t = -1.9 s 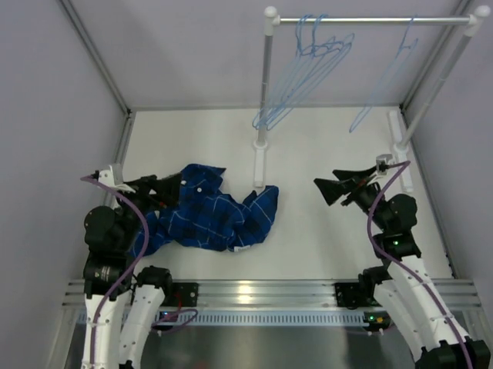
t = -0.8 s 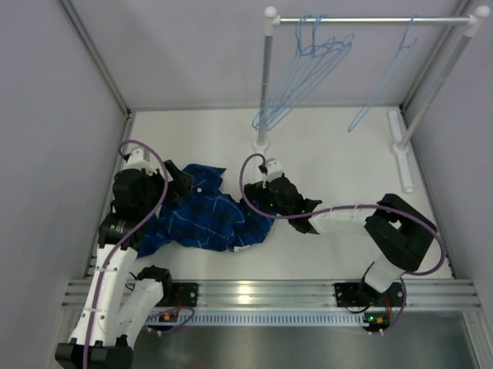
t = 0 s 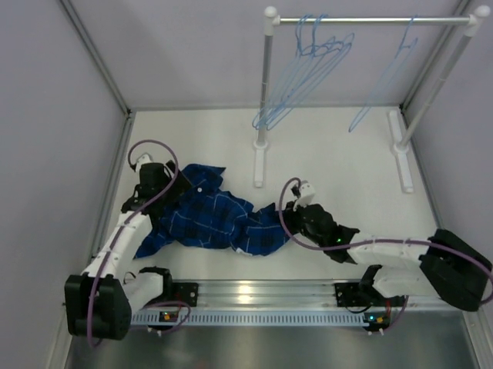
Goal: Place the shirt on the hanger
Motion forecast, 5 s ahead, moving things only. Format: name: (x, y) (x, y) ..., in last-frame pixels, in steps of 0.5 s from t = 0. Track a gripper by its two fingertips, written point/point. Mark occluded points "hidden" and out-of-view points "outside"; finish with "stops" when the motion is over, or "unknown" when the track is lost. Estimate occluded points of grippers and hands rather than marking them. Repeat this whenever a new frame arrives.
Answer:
blue plaid shirt: (210, 218) (228, 218) (244, 231) (250, 241) (250, 241) (252, 240) (258, 233) (259, 234) (260, 236) (260, 237) (265, 219)
robot's left gripper: (169, 196)/(189, 181) (205, 193)/(205, 193) (244, 208)/(244, 208) (197, 219)/(219, 216) (199, 209)/(226, 206) (195, 211)/(220, 205) (229, 183)/(253, 190) (257, 188)/(266, 193) (241, 196)/(263, 201) (246, 205)/(246, 205) (235, 144)/(235, 144)
robot's right gripper: (277, 216)/(277, 216) (280, 210)/(301, 201) (250, 206)/(271, 195) (254, 208)/(276, 198) (253, 213)/(272, 204) (265, 211)/(265, 211) (274, 186)/(274, 186) (287, 196)/(287, 196) (288, 200)/(288, 200) (288, 201)/(288, 201) (296, 170)/(296, 170)

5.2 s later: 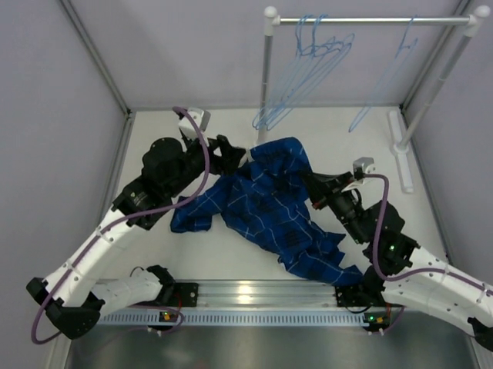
blue plaid shirt: (267, 209) (270, 217) (270, 218) (268, 217) (266, 216) (266, 220) (267, 223) (252, 168) (244, 163) (250, 193) (250, 195)
robot's left gripper: (220, 143)/(245, 151) (222, 182)/(246, 188) (227, 187)/(251, 184) (253, 190)/(253, 190) (228, 151)/(228, 151) (231, 165)/(231, 165) (222, 182)/(222, 182) (205, 135)/(205, 135) (212, 123)/(212, 123) (206, 178)/(228, 185) (236, 185)/(255, 199)
robot's right gripper: (301, 172)/(301, 172) (297, 193)/(297, 193) (291, 196)/(291, 196) (292, 198)/(292, 198) (281, 189)/(299, 182) (266, 178)/(287, 162) (263, 181)/(280, 169) (262, 135)/(262, 135) (267, 116)/(267, 116) (273, 181)/(273, 181) (281, 188)/(281, 188)

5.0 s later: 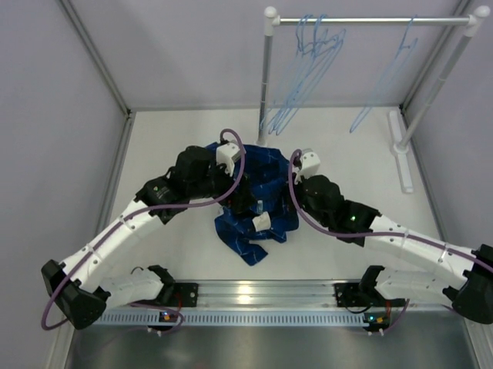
light blue wire hanger: (387, 77) (387, 77) (387, 77) (387, 77) (387, 77) (387, 77) (387, 77) (387, 76) (396, 73) (395, 76) (385, 117)
robot's left gripper: (237, 187)/(255, 202) (249, 196)/(249, 196) (246, 187)/(246, 187) (235, 182)/(235, 182) (241, 185)/(241, 185) (246, 185)/(246, 185) (242, 186)/(242, 186) (244, 185)/(244, 185) (250, 180)/(250, 180) (251, 181)/(251, 181) (252, 176)/(252, 176)
robot's right gripper: (281, 187)/(281, 187) (278, 185)/(278, 185) (268, 182)/(280, 172) (269, 185)/(279, 177) (285, 154)/(315, 145) (357, 94)/(390, 104) (368, 97)/(390, 103) (382, 108)/(382, 108) (391, 97)/(391, 97) (396, 100)/(396, 100) (387, 140)/(387, 140)

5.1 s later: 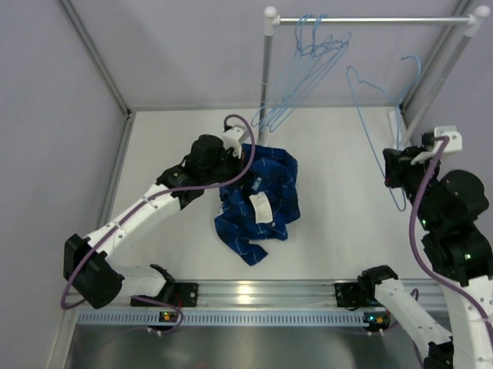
blue plaid shirt: (254, 195) (253, 195) (250, 193) (248, 189) (246, 189) (244, 190) (238, 189) (236, 189) stops
light blue wire hanger: (383, 125) (342, 174) (313, 192) (301, 186) (283, 181) (263, 178) (252, 176) (245, 175) (241, 175) (239, 177) (240, 172)
robot's left gripper: (253, 175)/(253, 175) (248, 165)/(248, 165) (243, 152)/(243, 152) (242, 150)/(242, 150) (253, 146)/(253, 146) (240, 155)/(240, 155) (242, 161)/(242, 161) (226, 145)/(240, 152) (239, 146)/(253, 156) (239, 150)/(240, 150) (234, 142)/(235, 143)
robot's right gripper: (384, 150)/(384, 150) (336, 203)/(336, 203) (331, 213)/(331, 213) (319, 208)/(319, 208) (275, 198)/(275, 198) (268, 181)/(268, 181) (258, 176)/(258, 176) (253, 177)/(253, 177) (245, 181)/(245, 181) (242, 181)/(242, 180) (303, 147)/(323, 136)

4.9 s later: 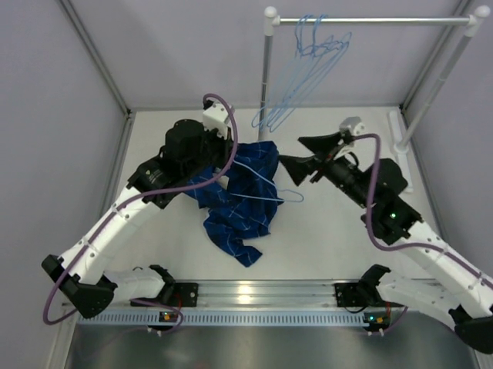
blue plaid shirt: (236, 192) (232, 193) (230, 193) (229, 193) (229, 193) (229, 193) (230, 193) (231, 191) (226, 190) (223, 191) (221, 183)
light blue wire hanger: (240, 174) (238, 166) (237, 160) (237, 157) (237, 157) (236, 157) (230, 160) (225, 159) (224, 151) (218, 151) (214, 143)
robot's left gripper: (236, 145)/(236, 145) (232, 131)/(233, 132) (231, 127)/(232, 128) (231, 127)/(232, 128) (231, 127)/(232, 127) (231, 127)/(232, 127) (218, 134)/(219, 134) (208, 133)/(208, 134) (217, 130)/(218, 130) (220, 123)/(221, 123) (212, 106)/(212, 106)
robot's right gripper: (283, 152)/(302, 138) (298, 200)/(315, 192) (267, 200)/(279, 197) (249, 186)/(259, 186) (251, 179)/(262, 180) (256, 185)/(256, 185) (281, 177)/(281, 177) (293, 159)/(293, 159) (257, 150)/(257, 150) (231, 173)/(231, 173) (222, 183)/(222, 183)

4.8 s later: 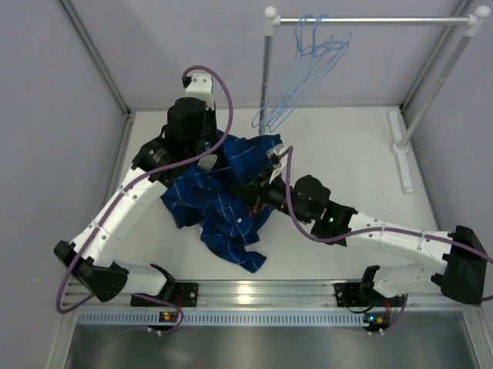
blue plaid shirt: (222, 191) (220, 167) (221, 154) (216, 148) (210, 143) (206, 141) (207, 144) (208, 147) (212, 150) (218, 161) (224, 170)
light blue wire hanger: (216, 150) (211, 128) (213, 114) (205, 108) (195, 103) (188, 100) (191, 102) (194, 104) (197, 107) (210, 121) (223, 133)
robot's left gripper: (211, 118)/(212, 118) (206, 81)/(207, 81) (219, 67)/(220, 68) (206, 53)/(207, 53) (193, 55)/(194, 55) (178, 52)/(179, 52) (191, 59)/(192, 59) (192, 58)/(193, 58) (190, 59)/(191, 59) (217, 86)/(217, 86) (229, 95)/(230, 95)
robot's right gripper: (232, 188)/(232, 188) (217, 165)/(225, 159) (276, 136)/(300, 104) (245, 184)/(265, 165) (165, 166)/(190, 153) (216, 172)/(241, 164) (203, 186)/(227, 167) (186, 183)/(211, 170) (226, 171)/(251, 163) (267, 178)/(291, 150) (264, 155)/(291, 126)

